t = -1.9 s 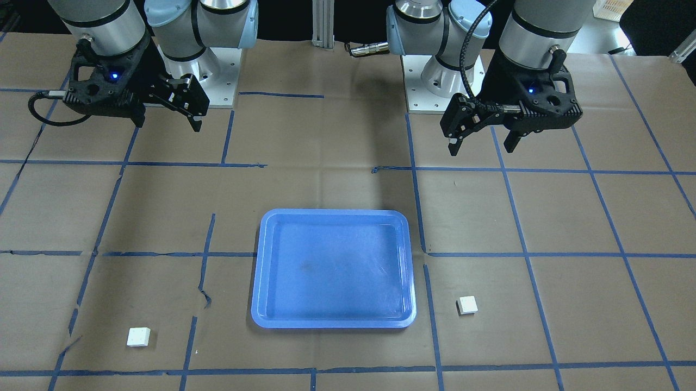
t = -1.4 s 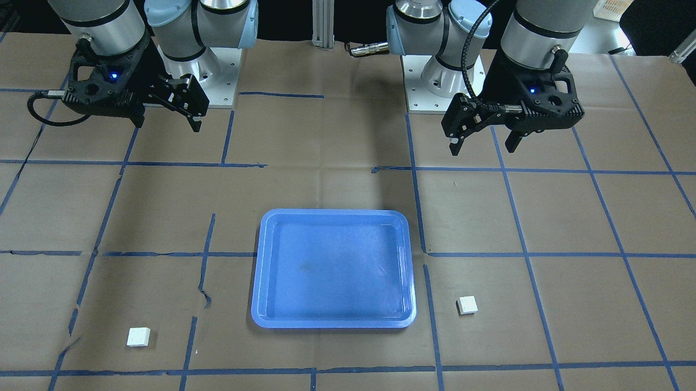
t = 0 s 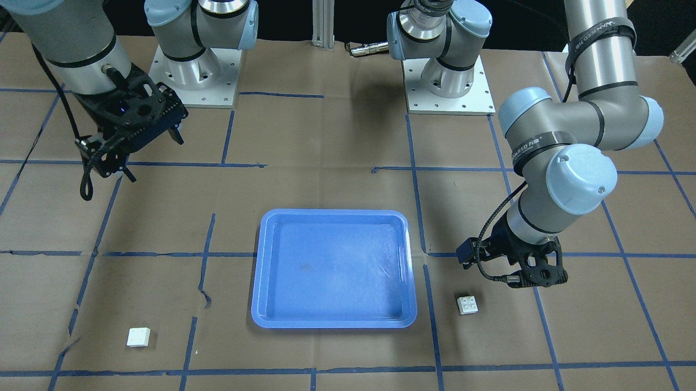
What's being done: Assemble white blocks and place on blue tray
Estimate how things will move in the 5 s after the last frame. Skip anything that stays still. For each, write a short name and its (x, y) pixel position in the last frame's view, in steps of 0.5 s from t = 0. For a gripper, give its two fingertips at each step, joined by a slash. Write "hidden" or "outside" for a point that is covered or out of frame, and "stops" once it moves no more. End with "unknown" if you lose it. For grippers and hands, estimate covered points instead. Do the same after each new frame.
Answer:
small white block: (467, 305) (468, 306) (469, 306) (471, 307) (468, 304) (444, 294) (391, 274) (354, 263) (350, 262) stops
small white block: (138, 337) (138, 337) (138, 337) (138, 337) (138, 337) (138, 337) (138, 337) (138, 337) (136, 335) (135, 333) (156, 321)
robot's left gripper: (507, 260)/(466, 264) (494, 283)/(455, 287) (491, 293)/(454, 297) (480, 301)/(462, 303) (483, 302)/(468, 303) (441, 288)/(425, 283) (374, 270)/(366, 257) (358, 269)/(357, 255) (351, 269)/(350, 255) (350, 275)/(349, 247) (368, 256)/(363, 216)
robot's right gripper: (176, 144)/(132, 176) (109, 173)/(82, 218) (63, 234)/(42, 289) (73, 266)/(53, 321) (102, 290)/(84, 340) (125, 303)/(113, 348) (132, 306)/(122, 350) (138, 307)/(129, 351) (142, 313)/(134, 349) (142, 323)/(138, 341) (132, 317)/(127, 335)

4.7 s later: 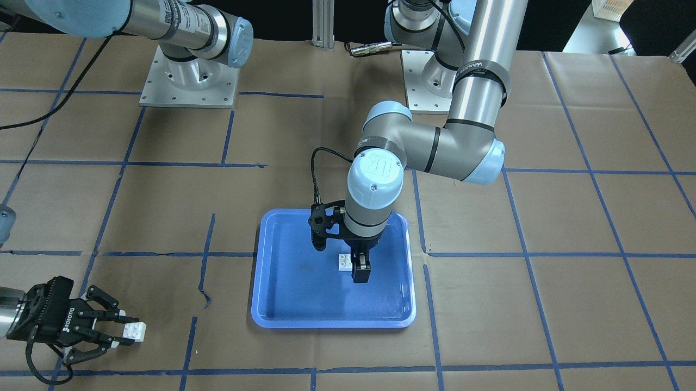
small white block: (134, 332) (177, 310) (220, 288) (258, 275) (291, 269) (321, 263) (324, 263) (326, 264) stops
robot's left gripper: (356, 274)/(353, 236) (391, 223)/(383, 181) (429, 155)/(415, 113) (446, 138)/(409, 105) (480, 115)/(426, 106) (497, 109)/(442, 106) (507, 111)/(453, 109) stops
robot's right gripper: (137, 323)/(133, 340) (144, 300)/(140, 318) (207, 272)/(205, 289) (275, 267)/(272, 283) (315, 261)/(312, 275) (323, 255)/(321, 269) (327, 252)/(325, 266) (329, 256)/(327, 269) stops

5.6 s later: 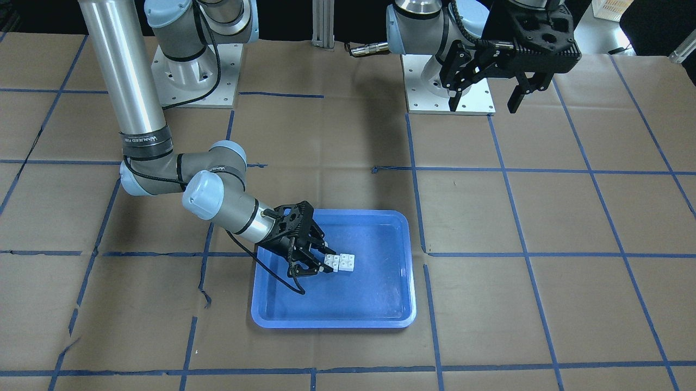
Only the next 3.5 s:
robot's right gripper: (333, 256)/(331, 270) (334, 254)/(330, 271) (334, 252)/(330, 272) (332, 246)/(323, 282) (317, 257)/(299, 295) (267, 244)/(238, 282) (215, 210)/(169, 240) (176, 155)/(118, 162)

